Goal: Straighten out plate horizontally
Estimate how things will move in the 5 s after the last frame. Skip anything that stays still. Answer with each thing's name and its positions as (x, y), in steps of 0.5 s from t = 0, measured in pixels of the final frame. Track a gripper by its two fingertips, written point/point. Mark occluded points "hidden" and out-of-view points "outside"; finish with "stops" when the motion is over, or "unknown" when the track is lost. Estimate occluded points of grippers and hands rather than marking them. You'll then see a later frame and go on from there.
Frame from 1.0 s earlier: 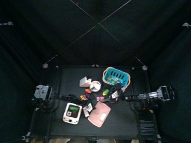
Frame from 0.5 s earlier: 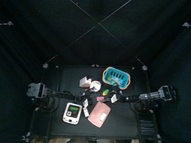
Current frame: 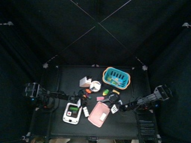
pink rectangular plate: (99, 114) (99, 114) (99, 114) (100, 114) (101, 114) (102, 114) (104, 115) stops
robot's left gripper: (89, 100)/(89, 105) (85, 99)/(85, 104) (82, 97)/(83, 102) (82, 97)/(83, 102) stops
robot's right gripper: (107, 108)/(110, 105) (107, 109)/(110, 106) (107, 110)/(110, 107) (107, 110)/(111, 107) (108, 110)/(112, 108) (112, 113)/(114, 112) (114, 117)/(117, 116) (114, 119)/(117, 119) (113, 121)/(116, 121) (114, 120)/(117, 121) (111, 120)/(116, 121)

